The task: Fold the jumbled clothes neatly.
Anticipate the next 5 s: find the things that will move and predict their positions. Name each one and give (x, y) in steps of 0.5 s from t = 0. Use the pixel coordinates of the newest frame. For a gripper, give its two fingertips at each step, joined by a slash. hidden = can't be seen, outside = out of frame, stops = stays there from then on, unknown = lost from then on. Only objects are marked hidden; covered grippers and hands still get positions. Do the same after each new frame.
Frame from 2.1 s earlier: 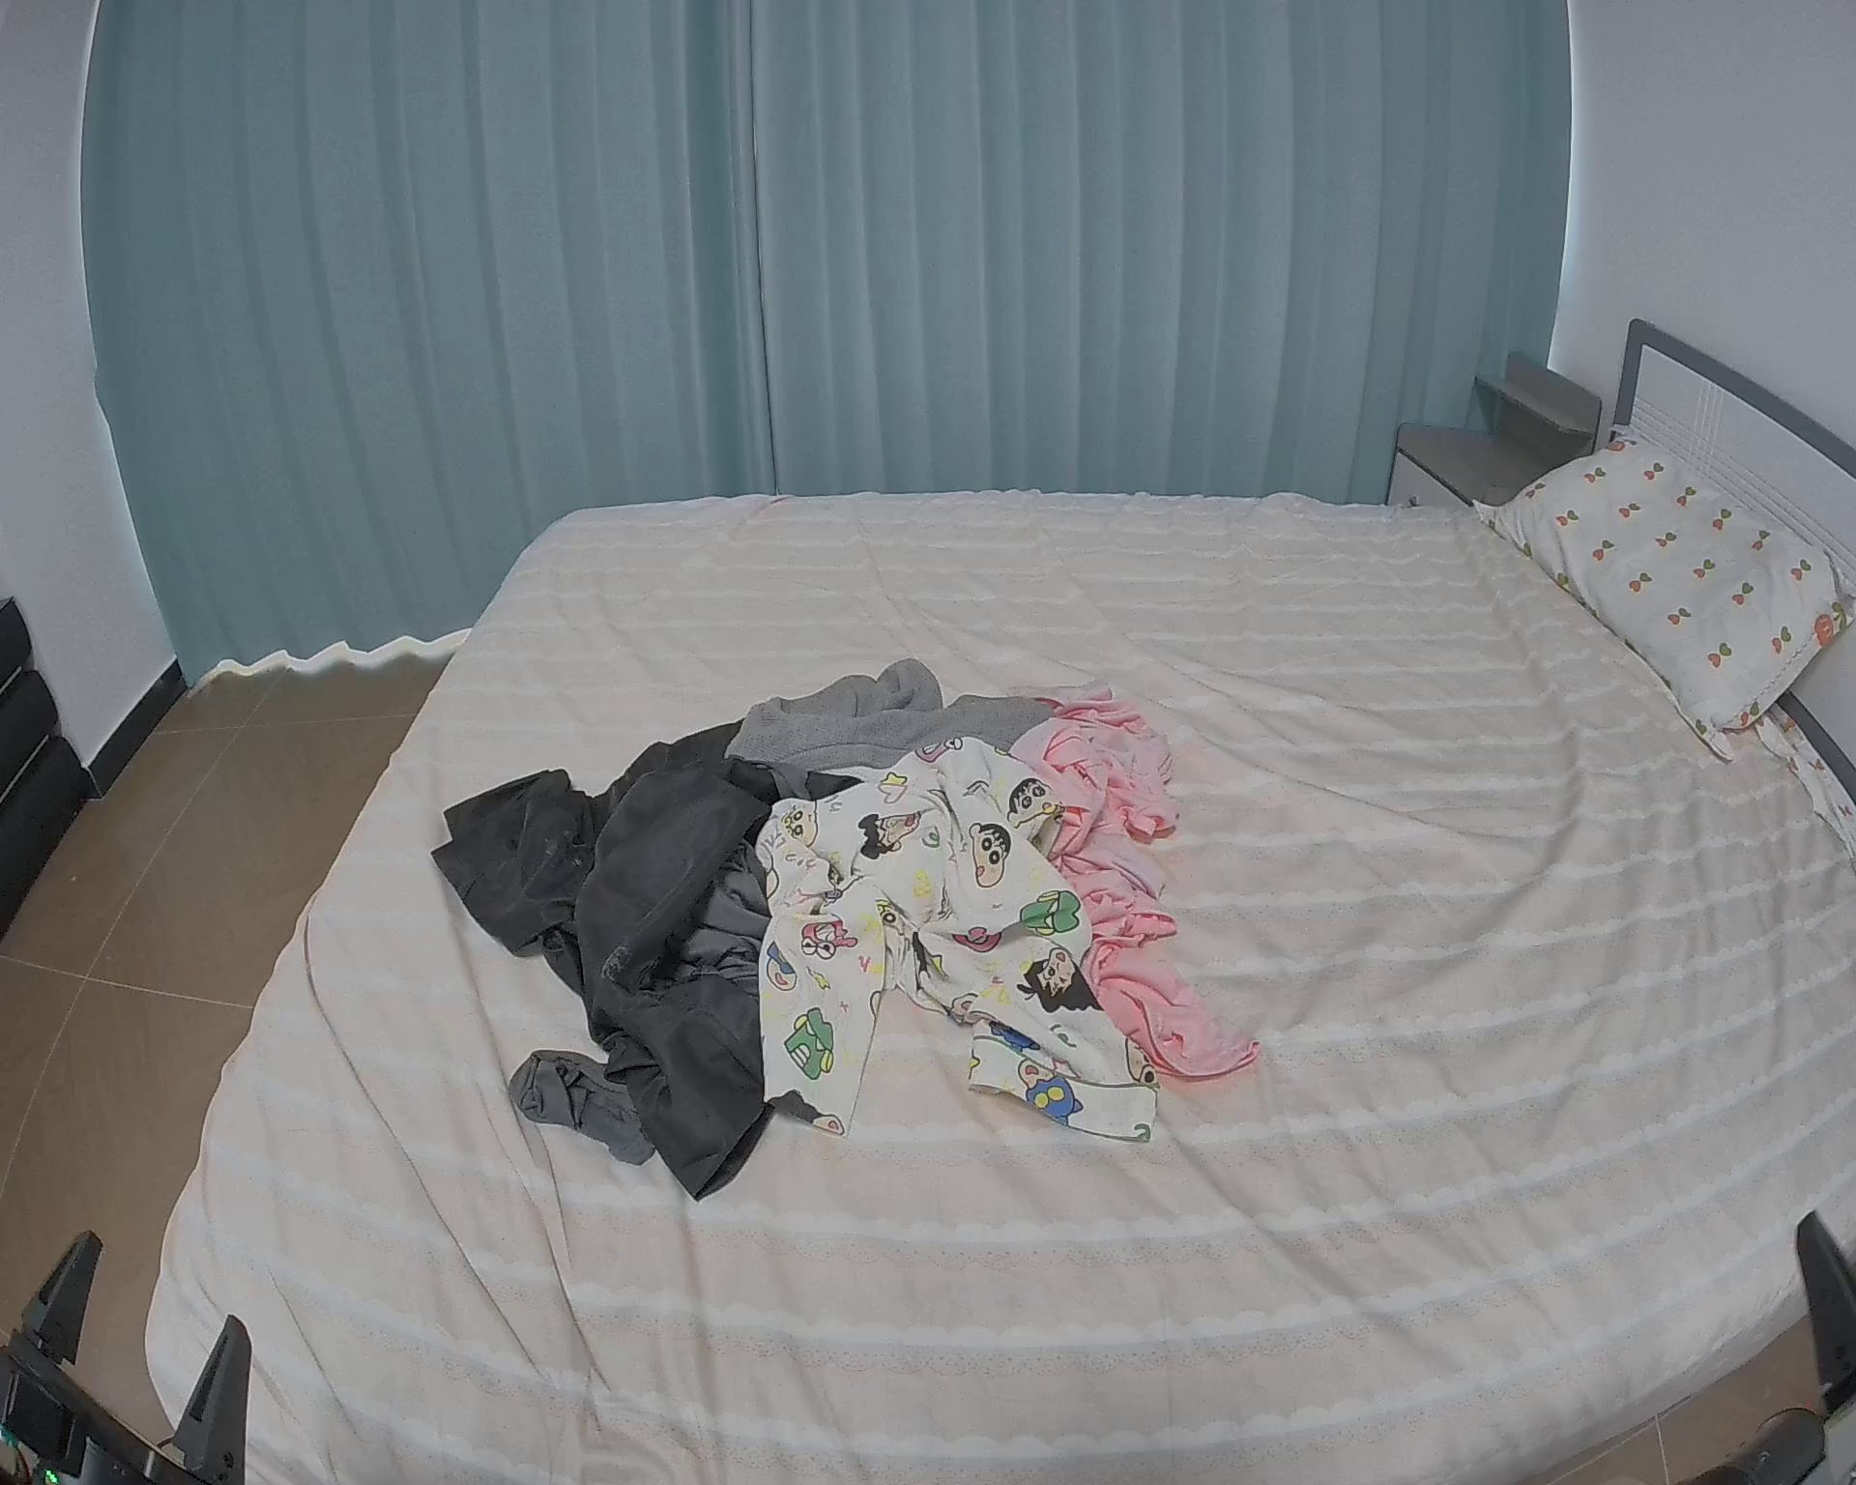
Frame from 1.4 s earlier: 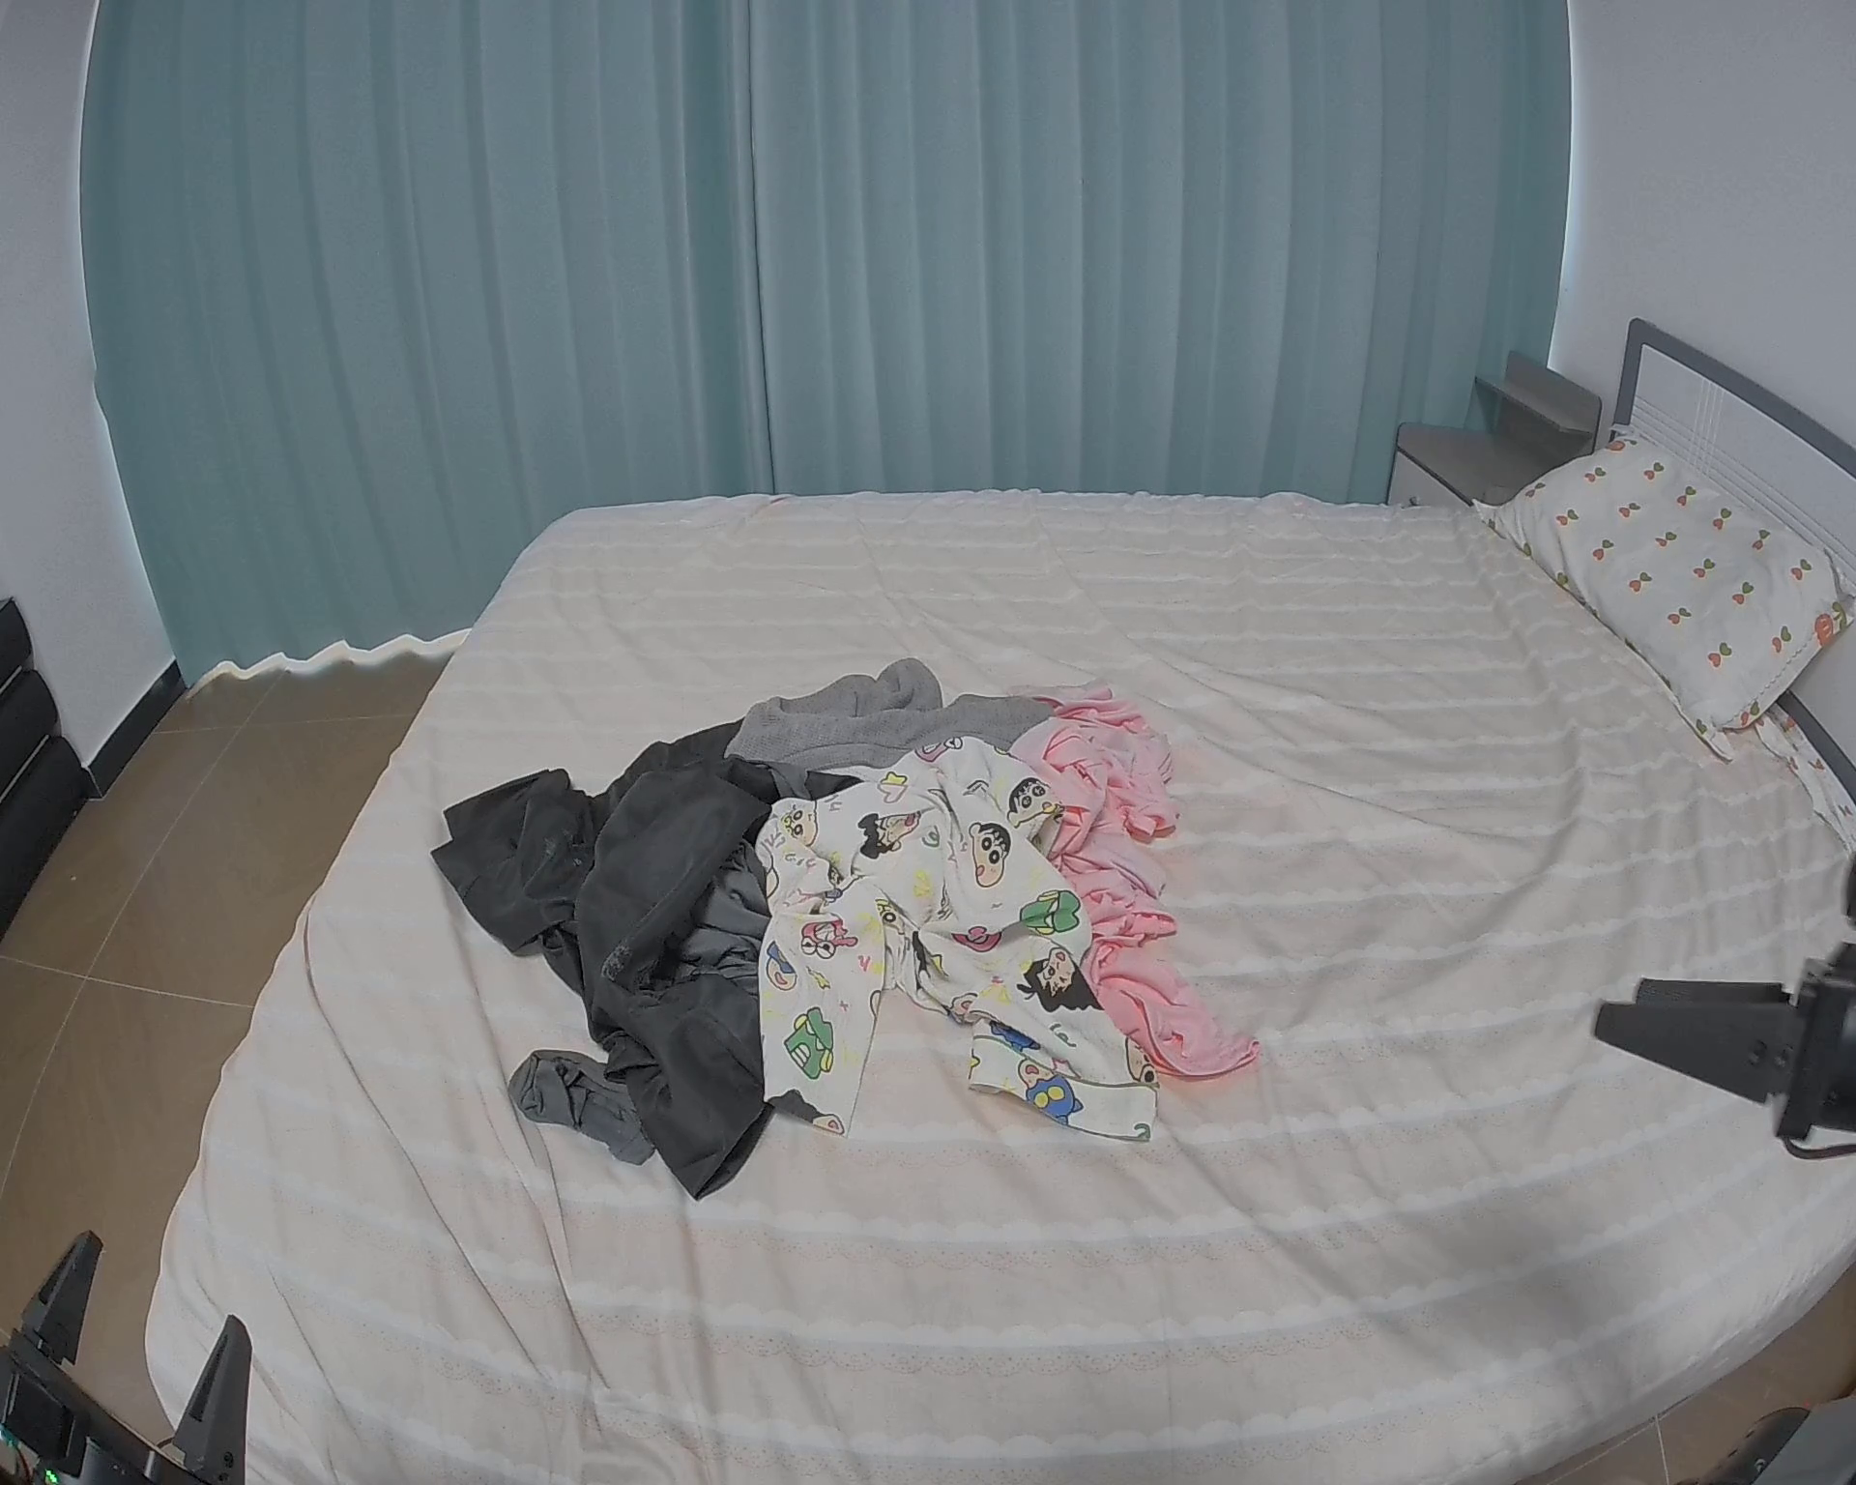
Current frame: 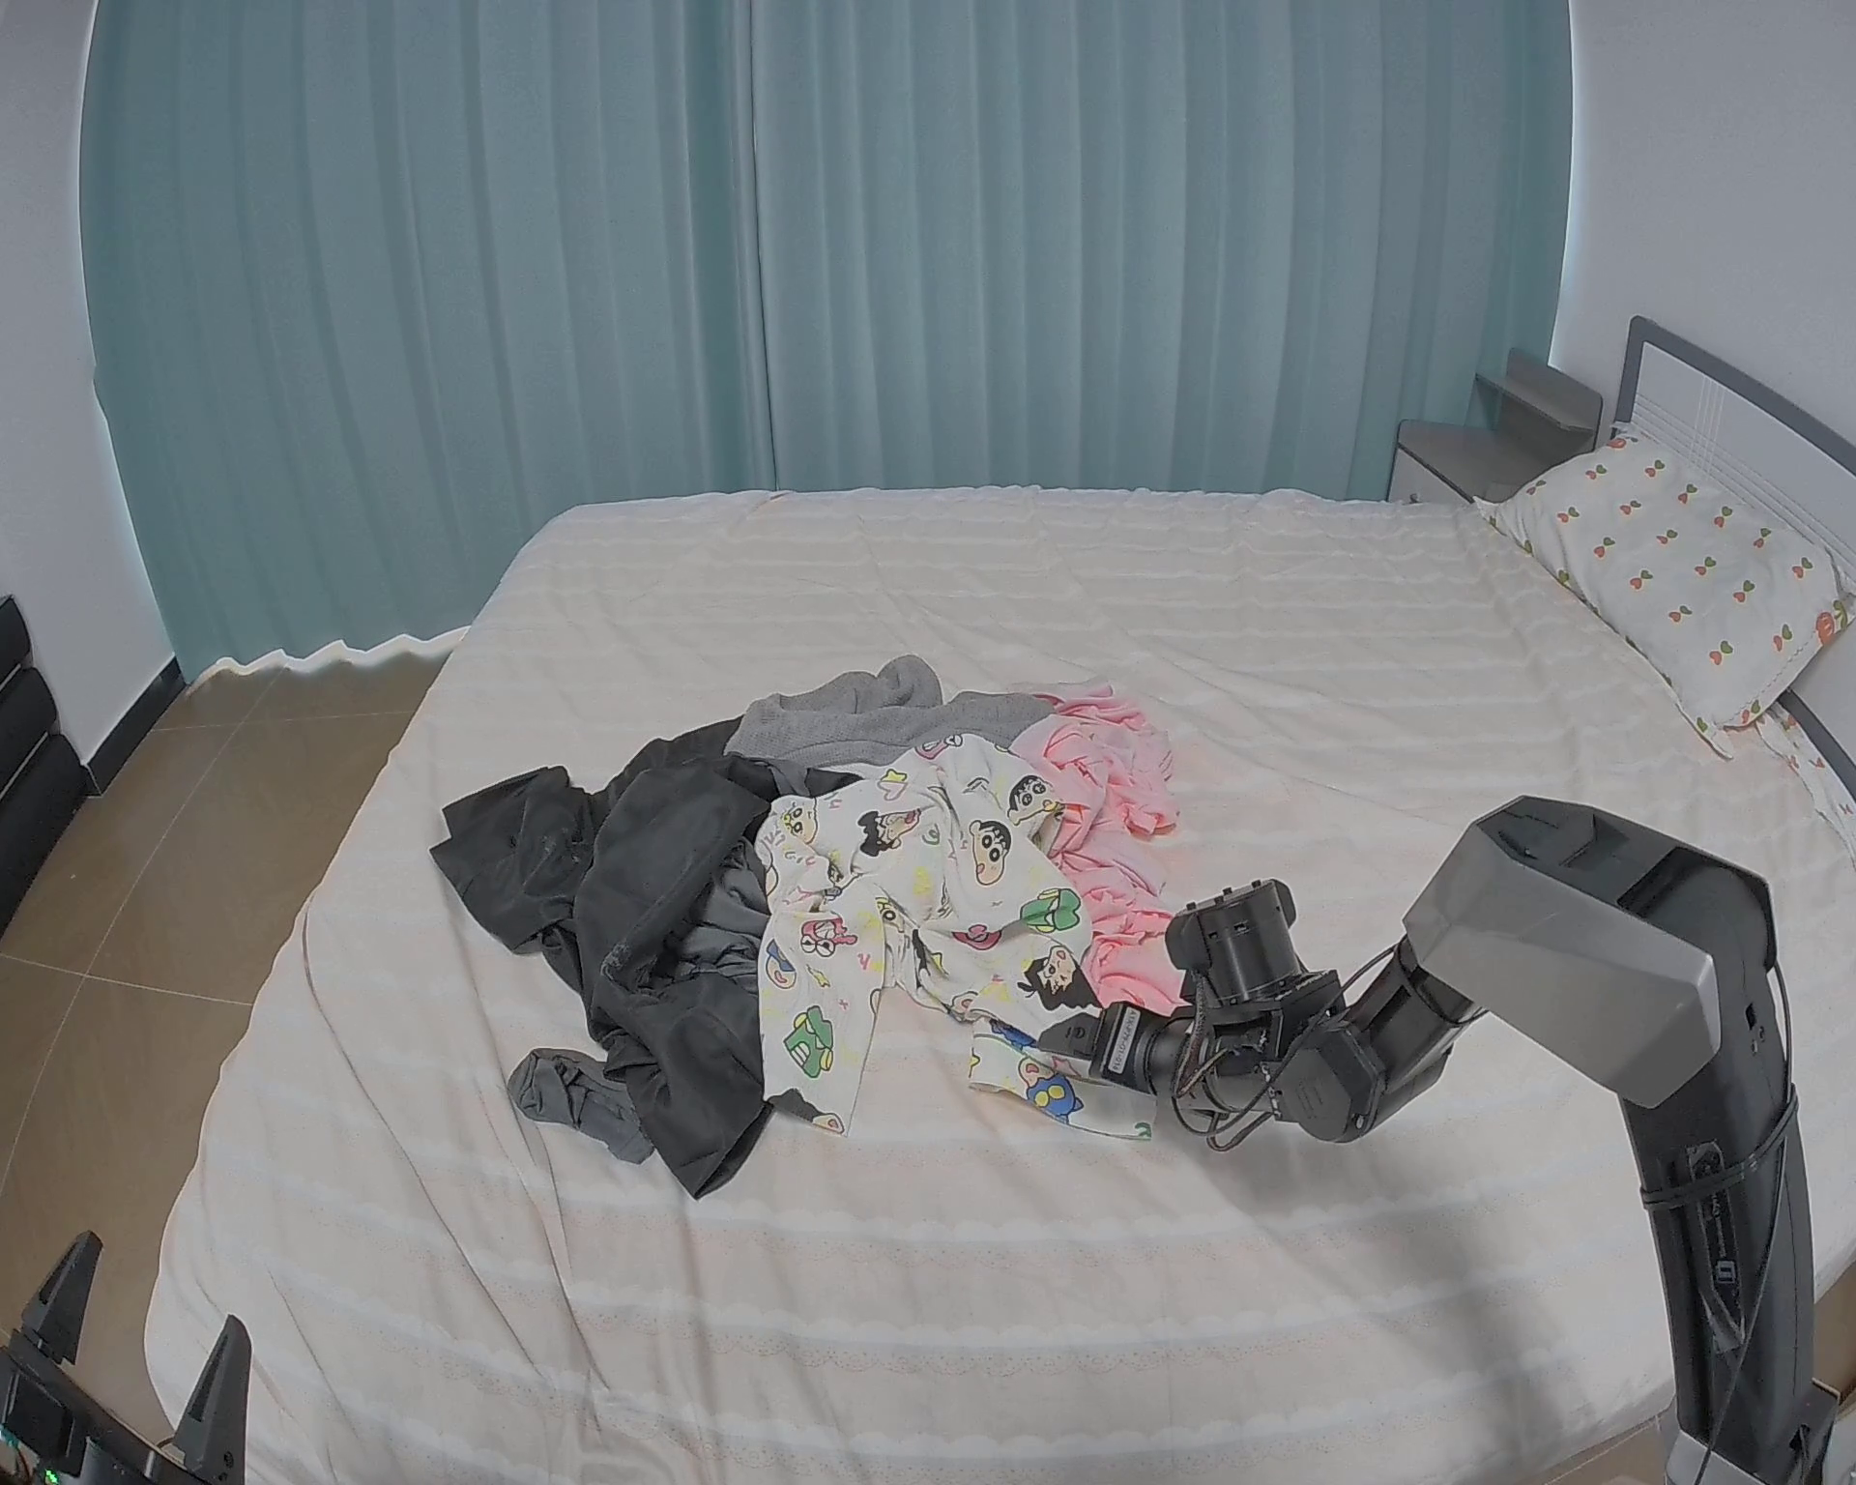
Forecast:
robot's left gripper: (100, 1240)/(235, 1320) (100, 1240)/(235, 1321) (100, 1240)/(235, 1320) (100, 1240)/(236, 1321) (99, 1240)/(235, 1320) (99, 1240)/(235, 1320) (100, 1240)/(235, 1320) (100, 1240)/(235, 1320) (99, 1240)/(235, 1320) (98, 1238)/(234, 1319) (2, 1143)/(107, 1225)
robot's right gripper: (1045, 1041)/(1151, 1080) (1058, 1050)/(1099, 1061) (1088, 1078)/(1093, 1080) (1113, 1035)/(1117, 1037) (1120, 1104)/(1142, 1109) (1036, 1068)/(1143, 1091) (1003, 1104)/(1116, 1119) (1006, 1100)/(1058, 1106) (1023, 1121)/(1029, 1122) (1033, 1074)/(1039, 1075) (1051, 1122)/(1056, 1123)

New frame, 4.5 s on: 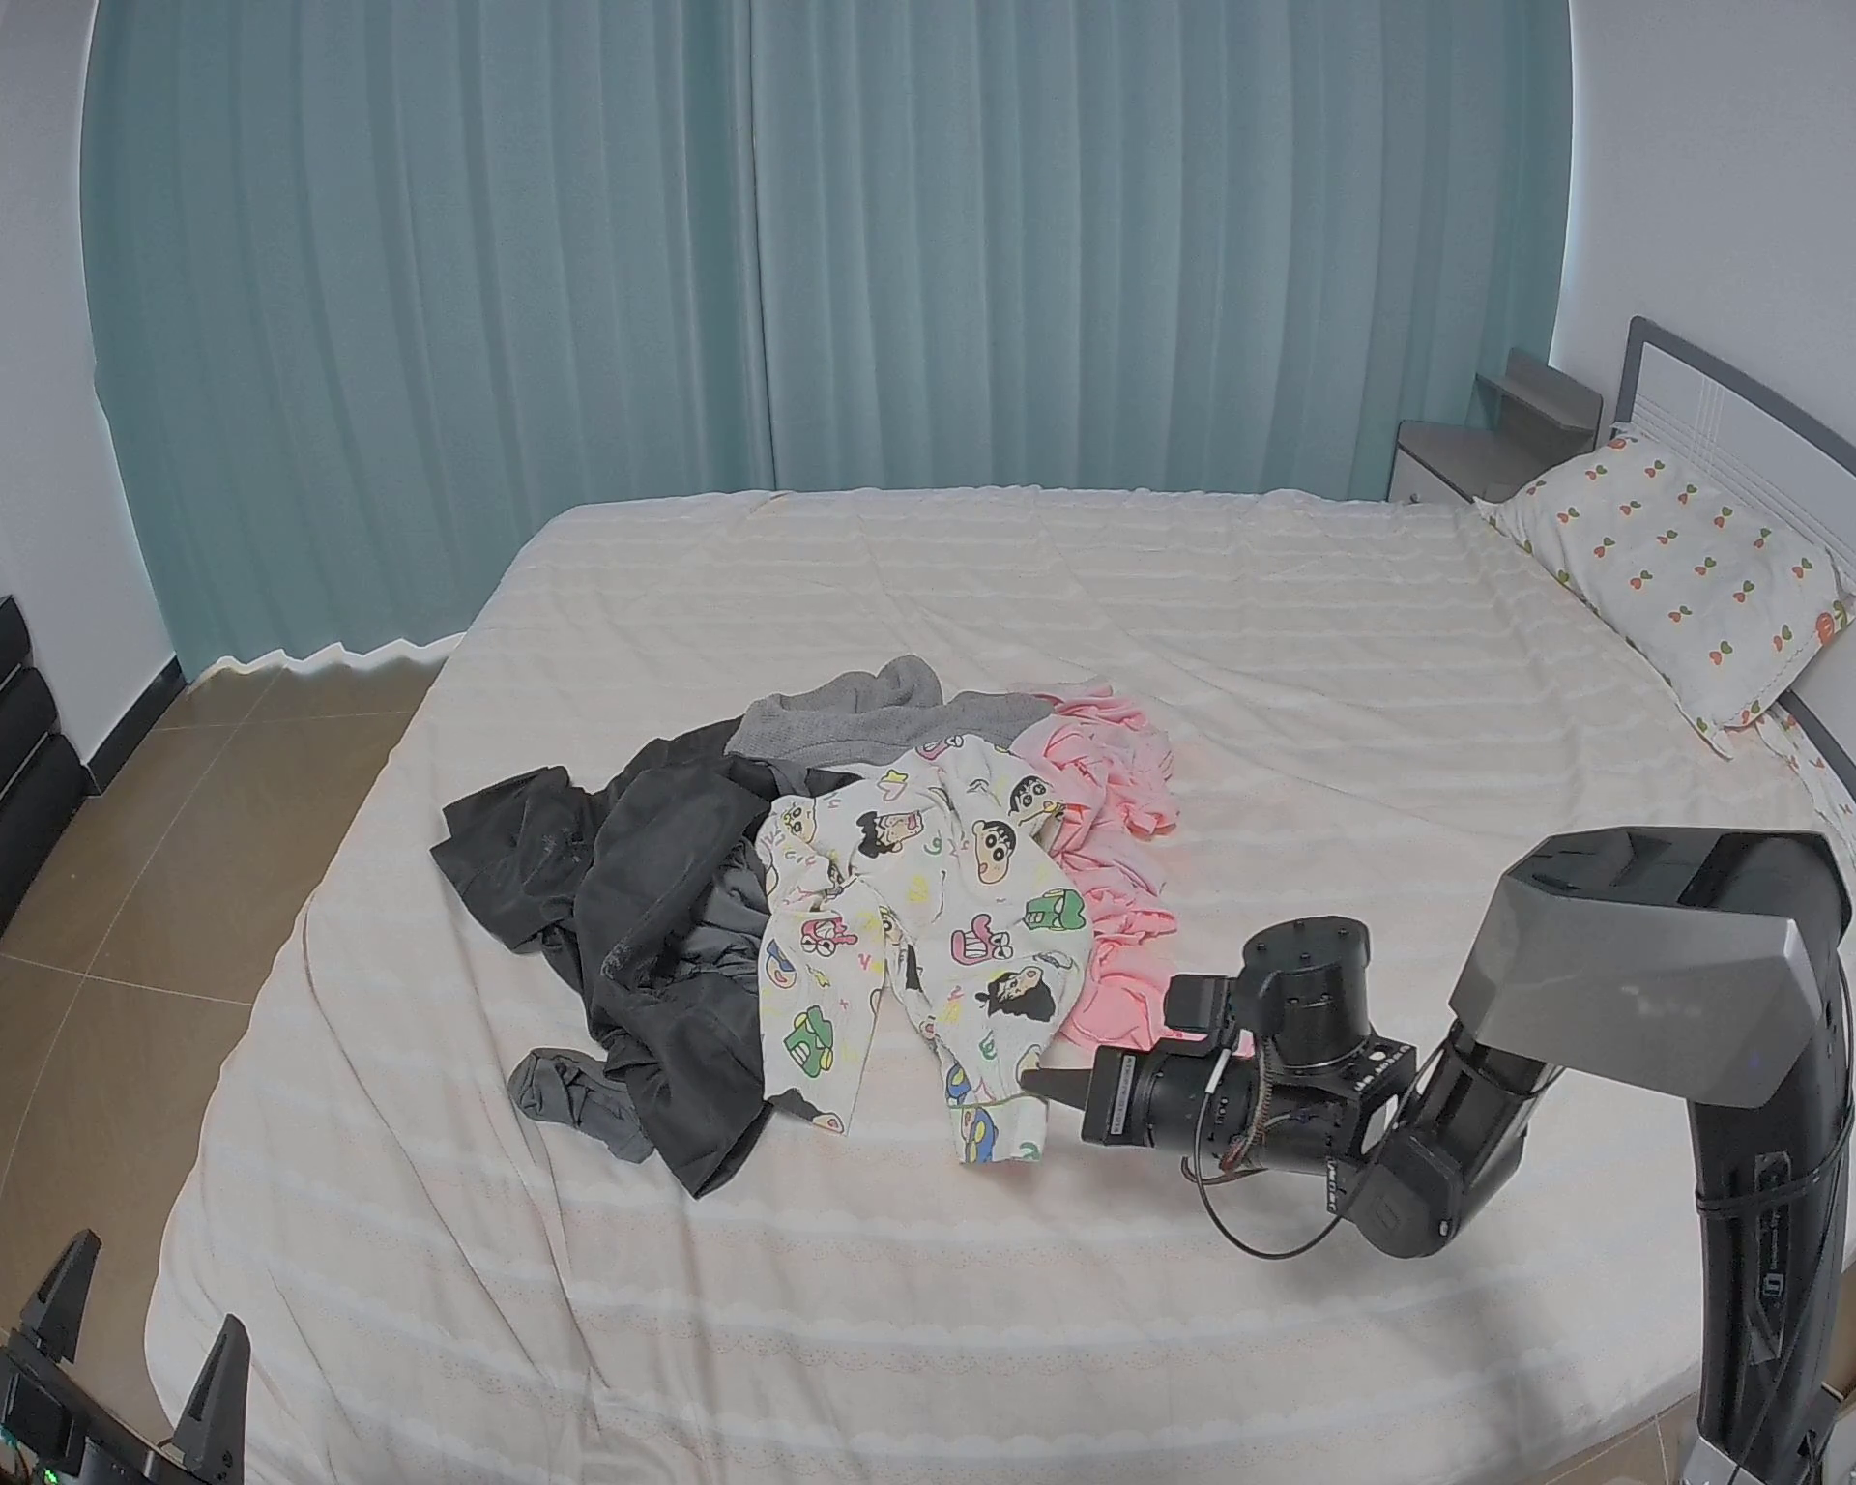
white cartoon-print pajama shirt: (925, 931) (927, 940) (928, 945) (928, 945) (928, 945) (927, 941) (923, 935) (921, 947) (933, 973) (961, 992) (998, 1006)
robot's left gripper: (98, 1238)/(234, 1319) (2, 1143)/(107, 1225) (40, 1091)/(142, 1171) (74, 1125)/(183, 1213) (77, 1133)/(187, 1224) (105, 1133)/(216, 1248) (230, 1099)/(343, 1200) (451, 1131)/(583, 1229) (627, 1153)/(775, 1241) (674, 1144)/(830, 1218) (748, 1154)/(905, 1206)
robot's right gripper: (1033, 1074)/(1039, 1075) (1051, 1122)/(1056, 1123) (1015, 1144)/(1052, 1148) (940, 1129)/(1063, 1138) (974, 1131)/(985, 1131) (964, 1137)/(971, 1139) (997, 1055)/(1003, 1056) (1011, 912)/(1016, 914) (939, 834)/(945, 837) (941, 739)/(946, 743) (967, 678)/(971, 683)

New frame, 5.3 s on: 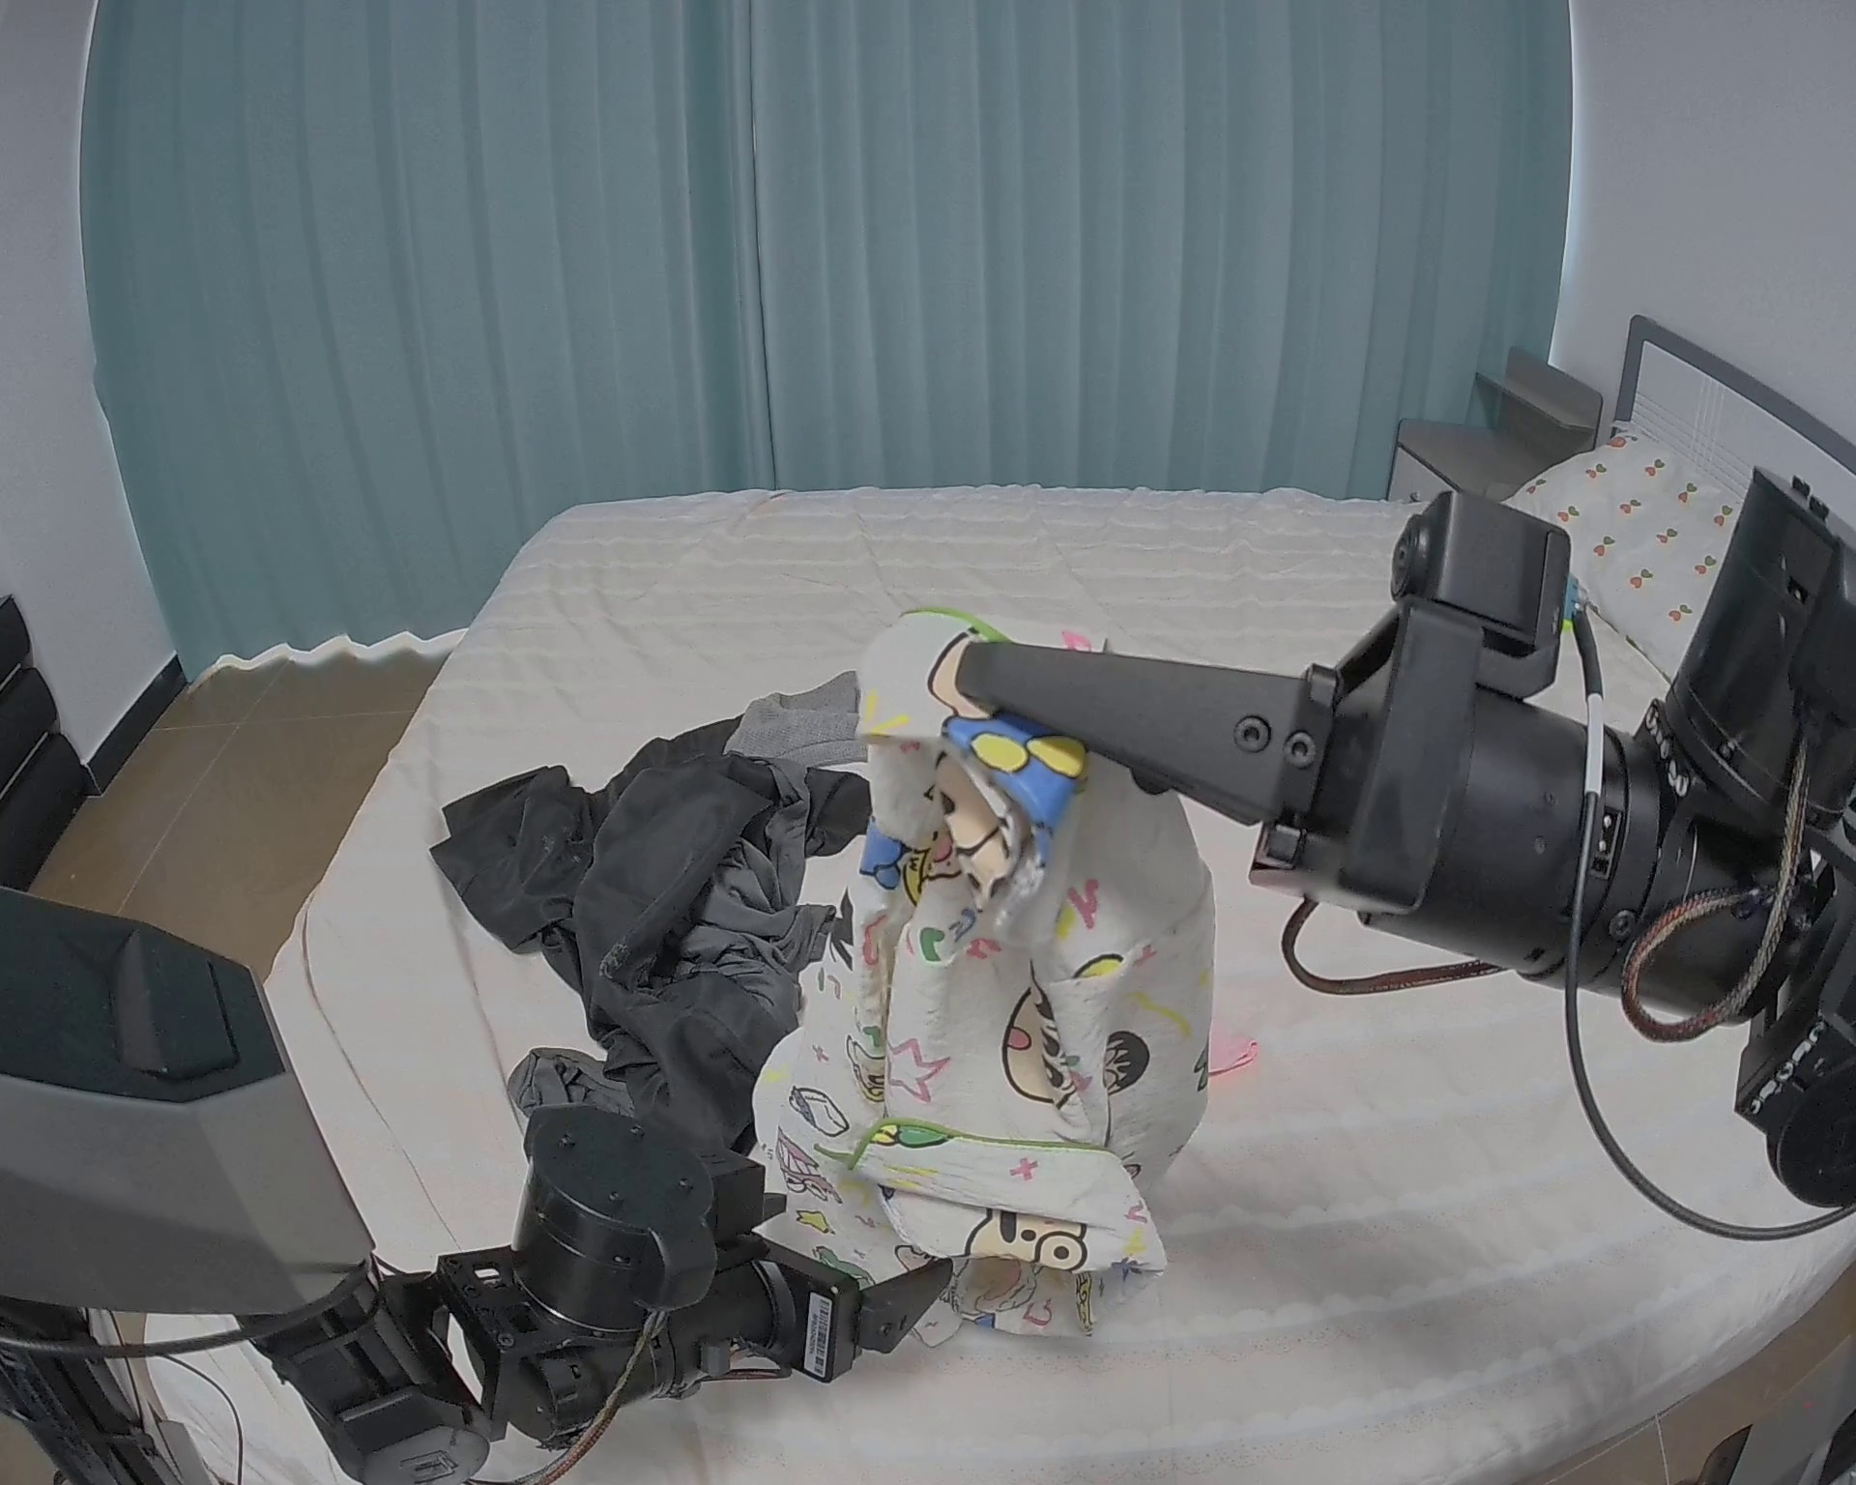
white cartoon-print pajama shirt: (995, 995) (986, 978) (987, 964) (992, 959) (1014, 955) (1084, 988) (1053, 934) (960, 737) (962, 877) (980, 931) (983, 899)
robot's left gripper: (776, 1206)/(933, 1266) (776, 1137)/(940, 1157) (684, 1219)/(843, 1256) (738, 1231)/(894, 1274) (822, 1271)/(830, 1273) (714, 1183)/(720, 1184) (532, 791)/(539, 789) (391, 465)/(399, 461) (394, 630)/(401, 627) (429, 720)/(436, 717) (403, 699)/(409, 696)
robot's right gripper: (966, 650)/(971, 656) (946, 624)/(951, 631) (978, 575)/(982, 582) (967, 582)/(971, 589) (996, 567)/(1000, 576) (1219, 572)/(1221, 579) (1345, 551)/(1348, 558) (1371, 289)/(1372, 299) (1348, 520)/(1350, 528) (1362, 591)/(1364, 598) (1421, 562)/(1421, 569)

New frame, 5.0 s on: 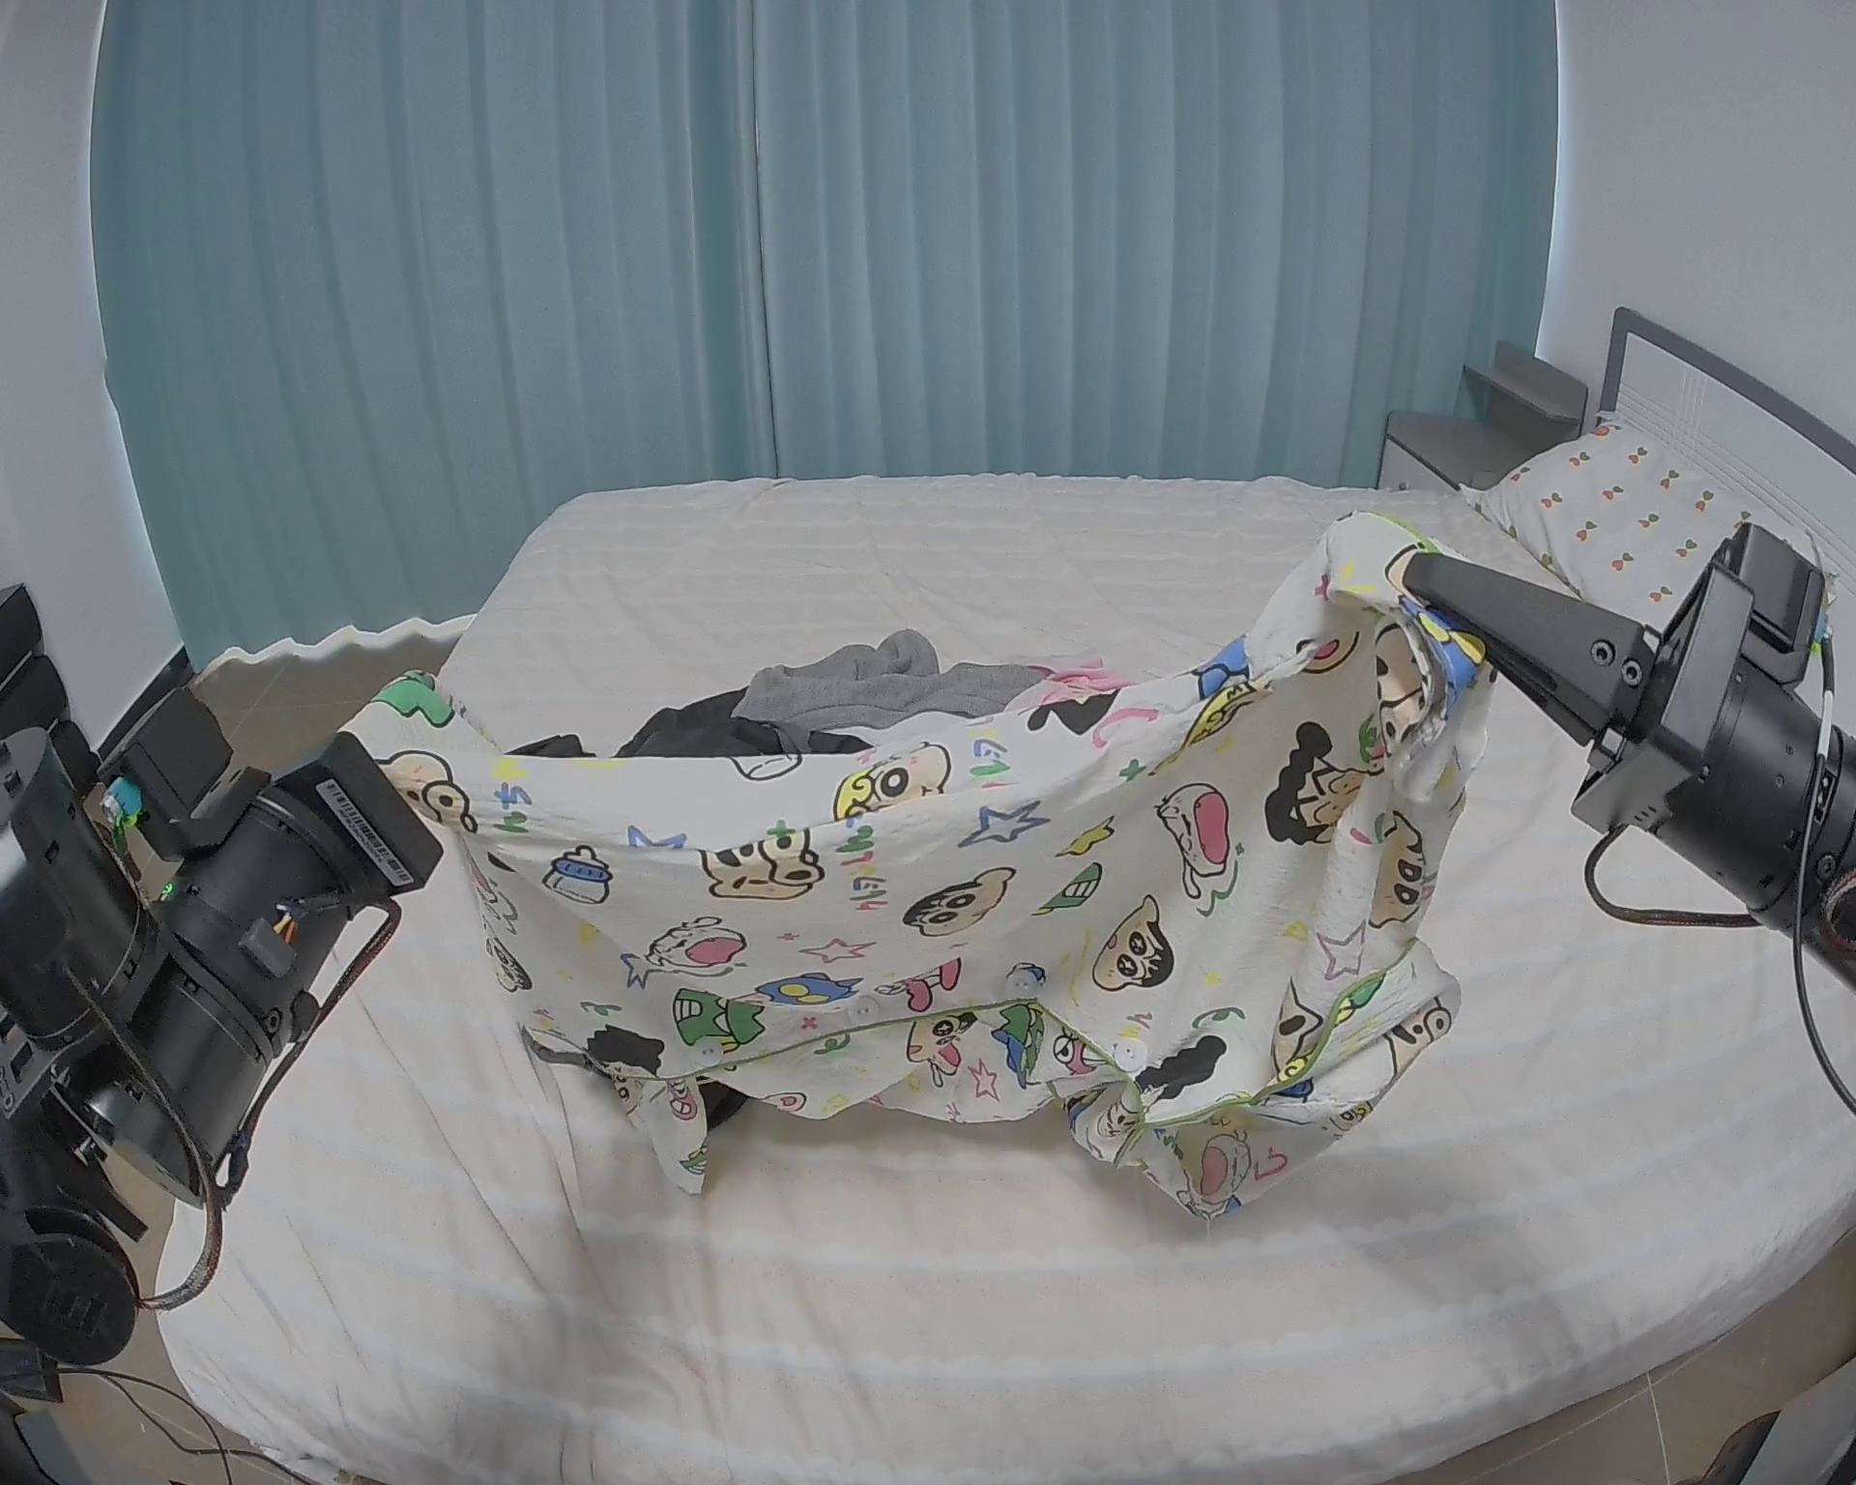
white cartoon-print pajama shirt: (983, 899) (1003, 885) (1020, 919) (1031, 936) (1034, 918) (1037, 885) (1037, 871) (1031, 887) (1033, 906) (1048, 924) (1051, 1007)
robot's left gripper: (403, 699)/(409, 696) (354, 663)/(360, 659) (332, 657)/(338, 653) (390, 684)/(396, 681) (424, 678)/(431, 674) (445, 666)/(451, 663) (447, 661)/(454, 657) (447, 674)/(453, 671) (444, 711)/(450, 707) (397, 727)/(403, 724) (356, 757)/(362, 755)
robot's right gripper: (1421, 562)/(1421, 569) (1490, 483)/(1487, 493) (1523, 467)/(1519, 477) (1512, 495)/(1509, 504) (1516, 458)/(1514, 466) (1521, 425)/(1521, 434) (1521, 411)/(1520, 420) (1499, 488)/(1499, 496) (1535, 512)/(1535, 520) (1623, 482)/(1620, 491) (1695, 511)/(1689, 520)

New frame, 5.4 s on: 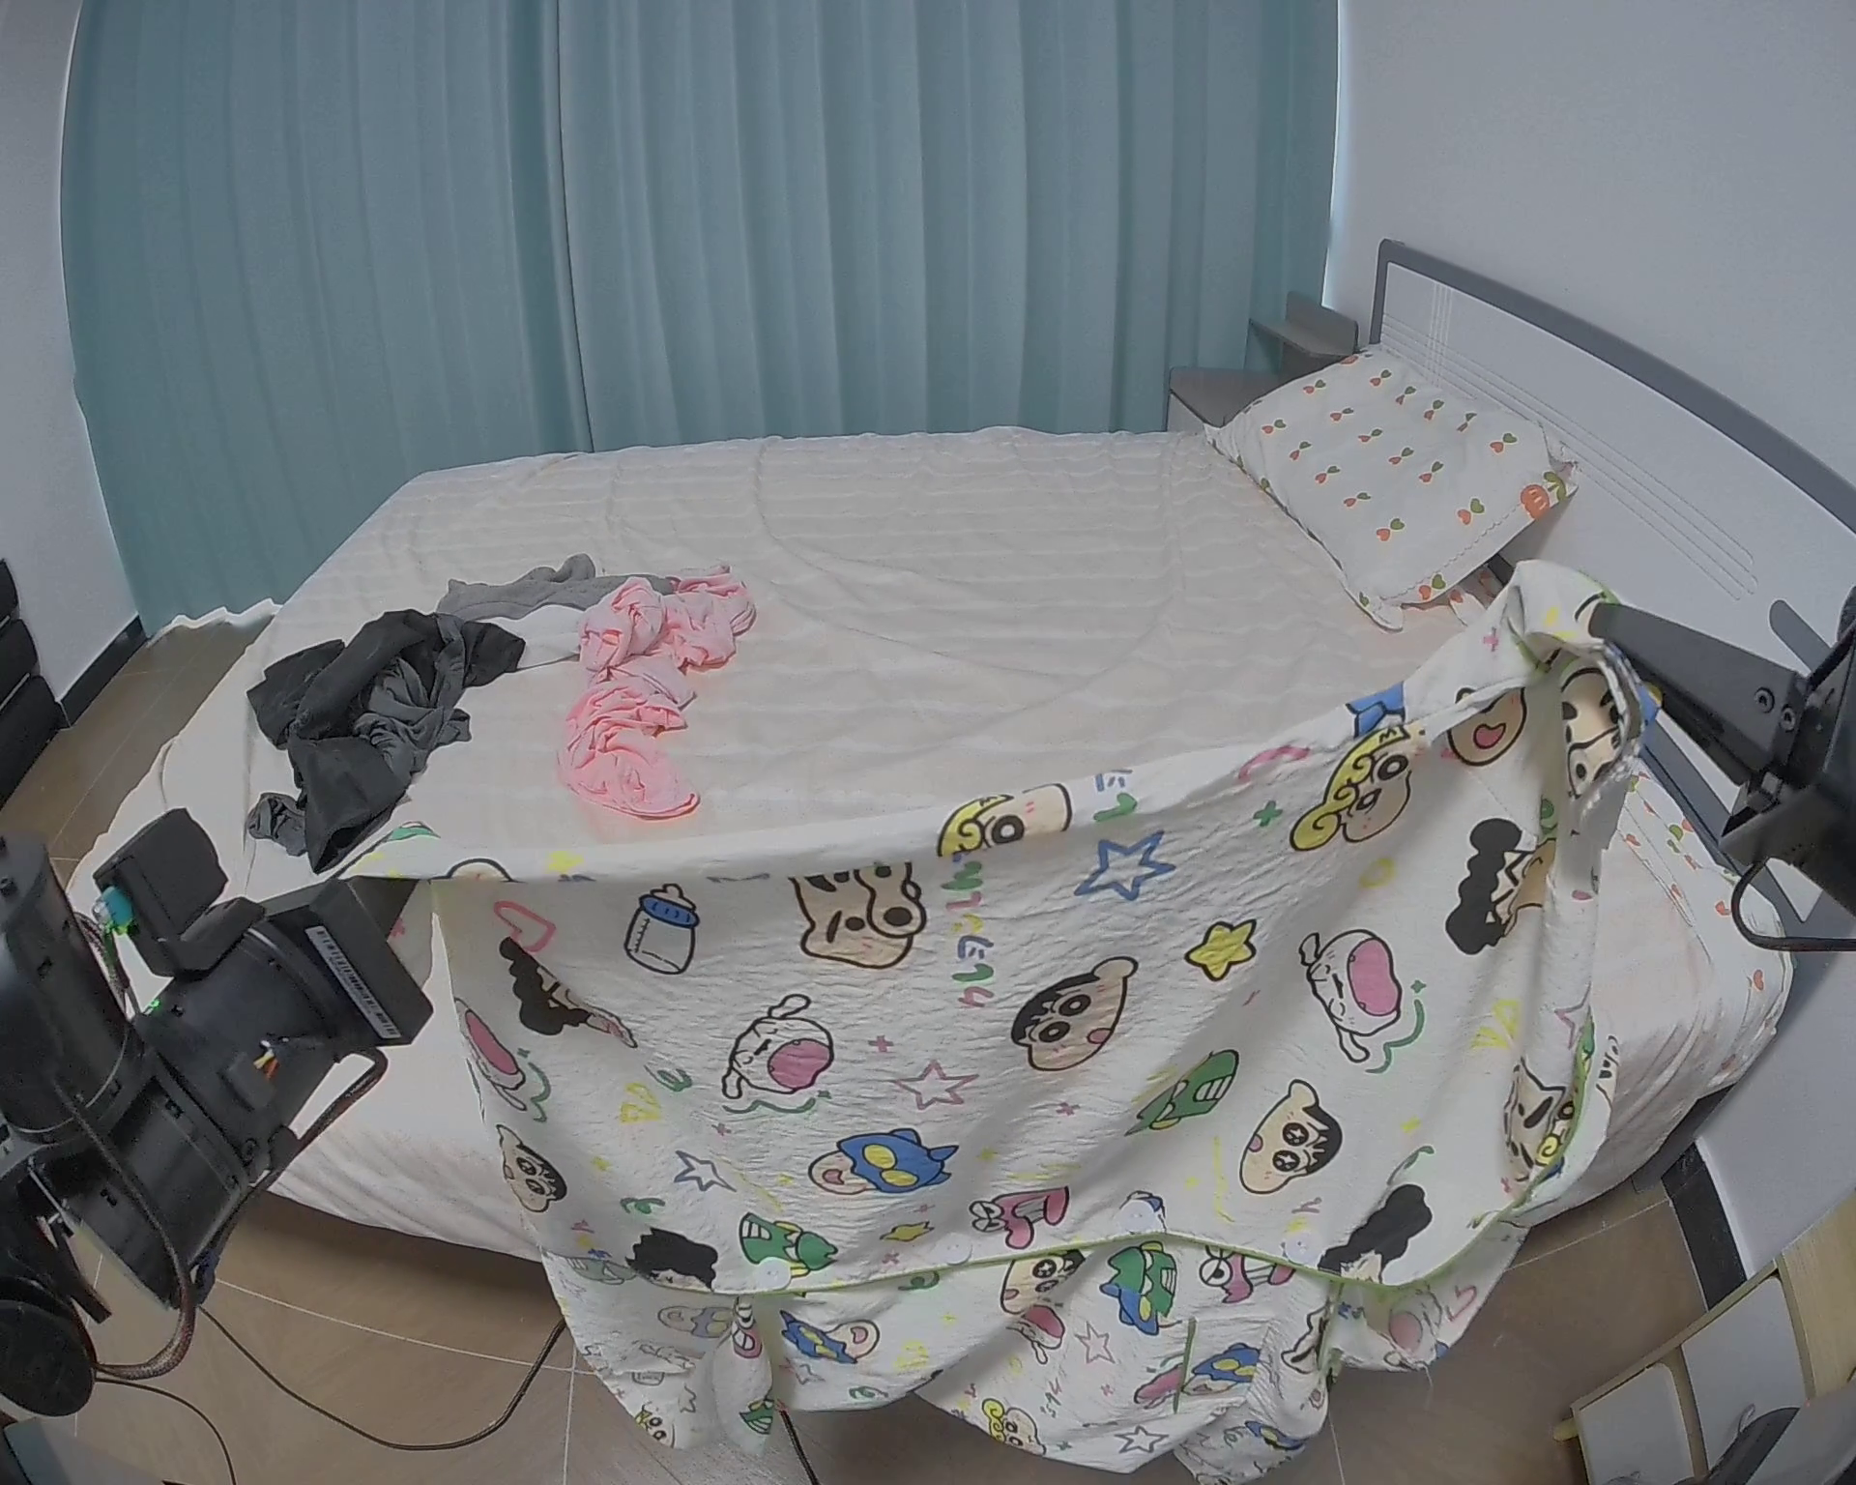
white cartoon-print pajama shirt: (1053, 1073) (1058, 1001) (1058, 1033) (1052, 1085) (1045, 1137) (1039, 1174) (1035, 1187) stops
robot's left gripper: (423, 844)/(430, 841) (532, 801)/(538, 798) (581, 766)/(587, 763) (644, 761)/(650, 758) (709, 849)/(715, 848) (719, 878)/(724, 877) (665, 900)/(760, 873) (607, 900)/(715, 863) (562, 928)/(670, 875) (501, 979)/(605, 904) (494, 995)/(598, 917)
robot's right gripper: (1587, 624)/(1585, 631) (1515, 640)/(1516, 646) (1475, 617)/(1477, 623) (1413, 640)/(1416, 645) (1357, 722)/(1361, 727) (1315, 769)/(1319, 773) (1265, 790)/(1309, 834) (1309, 757)/(1361, 832) (1370, 907)/(1429, 968) (1407, 1059)/(1473, 1090) (1364, 1125)/(1437, 1138)

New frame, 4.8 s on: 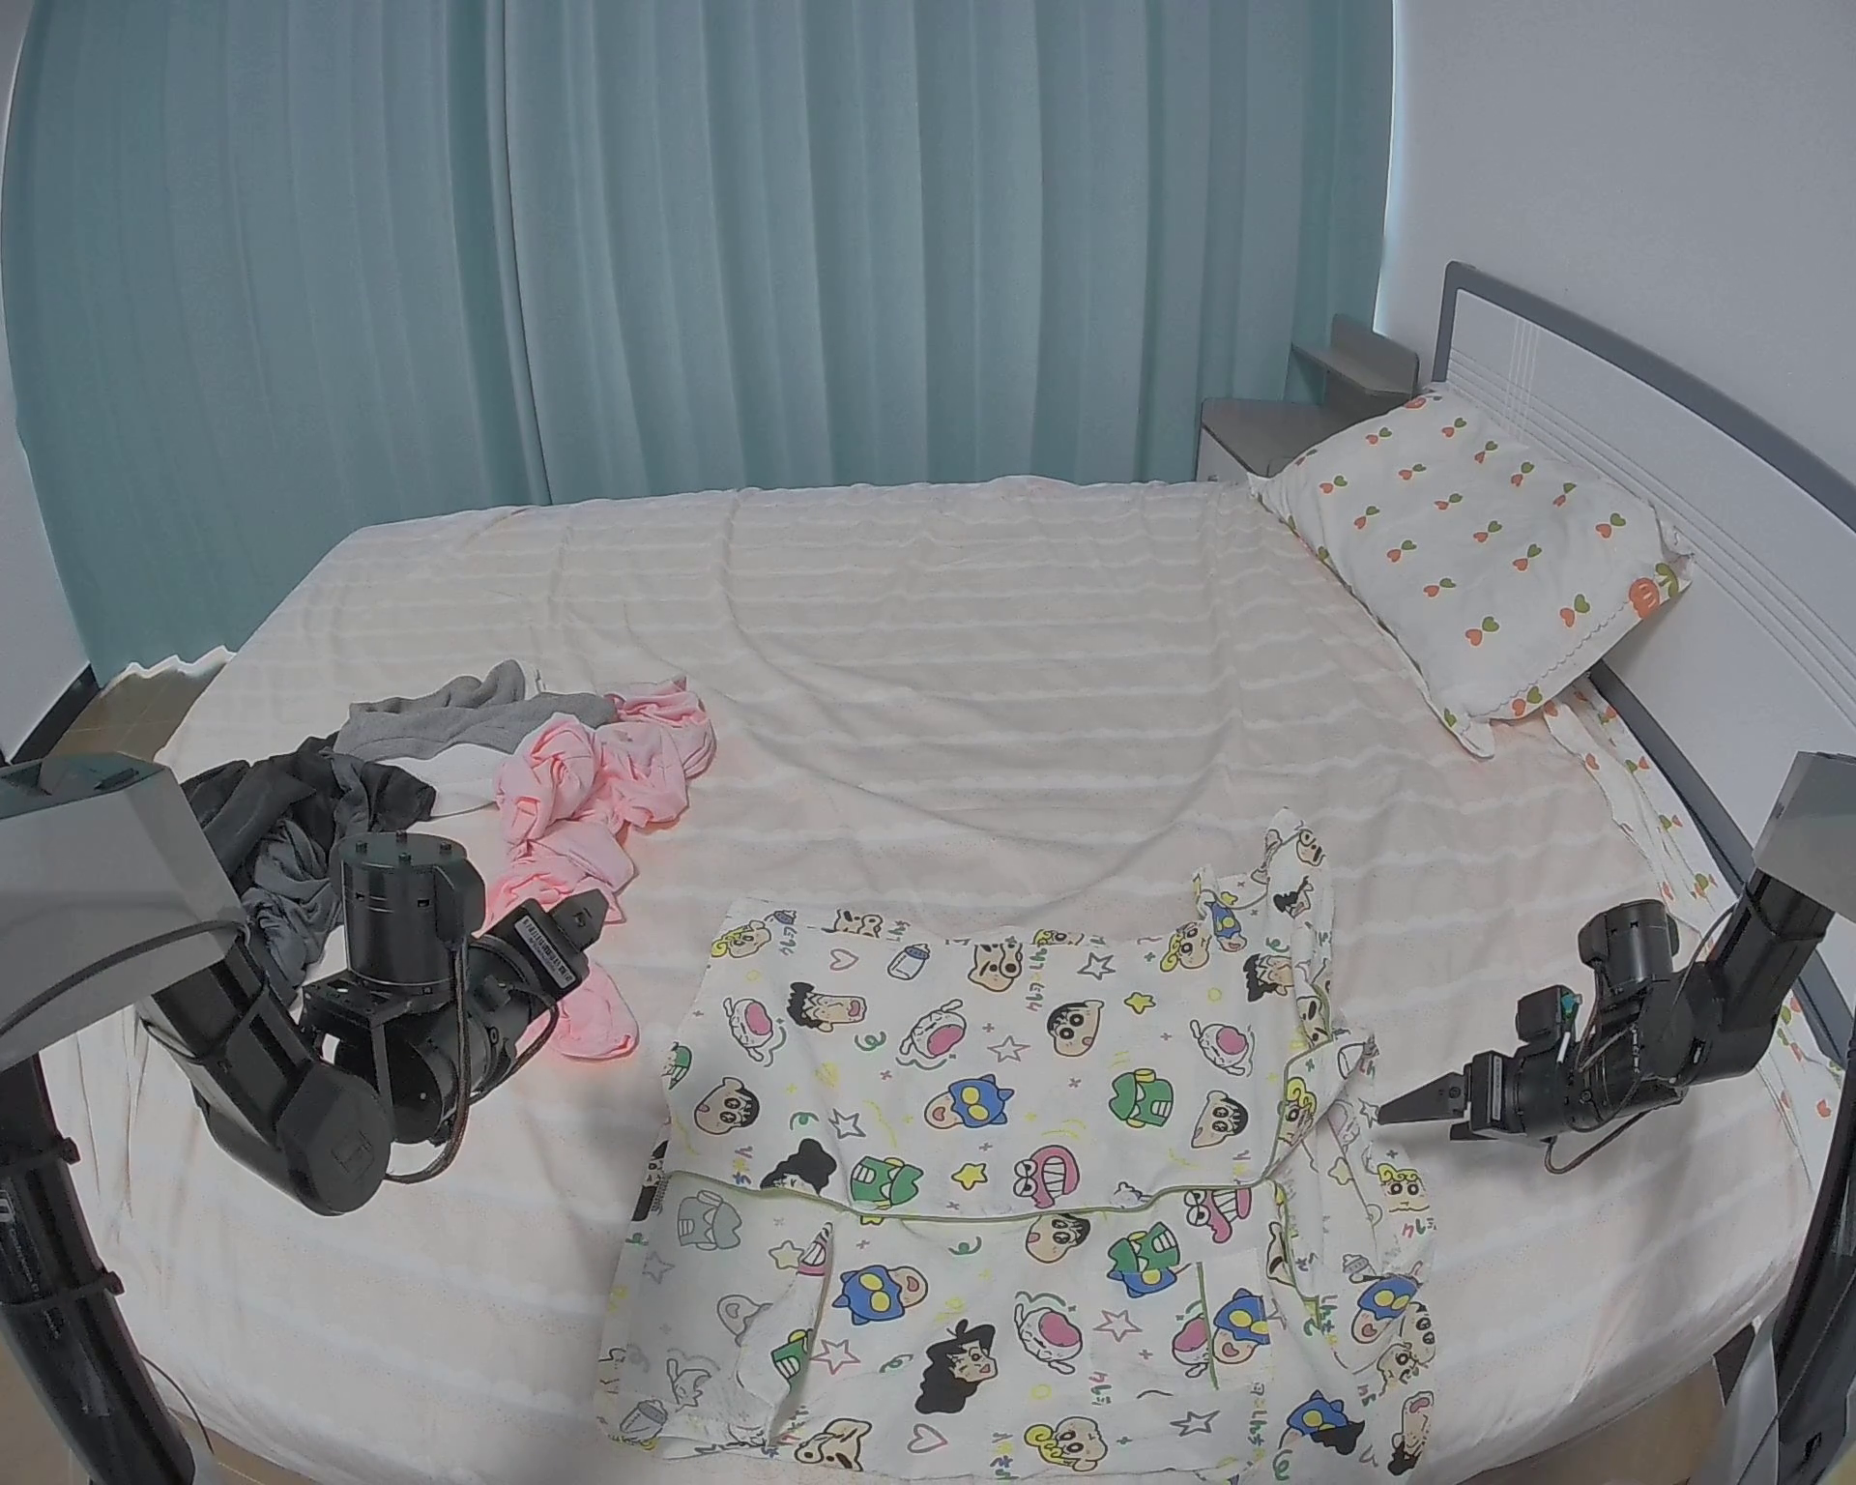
white cartoon-print pajama shirt: (1032, 1195) (1032, 1195) (1032, 1195) (1035, 1195) (1052, 1194) (1078, 1190) stops
robot's left gripper: (492, 988)/(595, 909) (495, 1000)/(599, 922) (496, 1001)/(602, 922) (495, 998)/(600, 919) (494, 1006)/(600, 928) (501, 1016)/(610, 940) (564, 1102)/(681, 1033) (652, 1289)/(791, 1248) (719, 1371)/(860, 1333) (757, 1390)/(901, 1356) (762, 1381)/(905, 1348)
robot's right gripper: (1375, 1119)/(1446, 1135) (1358, 1157)/(1437, 1160) (1355, 1177)/(1409, 1177) (1389, 1174)/(1392, 1174) (1483, 1119)/(1486, 1120) (1531, 1095)/(1534, 1096) (1523, 1093)/(1557, 1106) (1502, 1031)/(1573, 1064) (1487, 1056)/(1555, 1091) stops

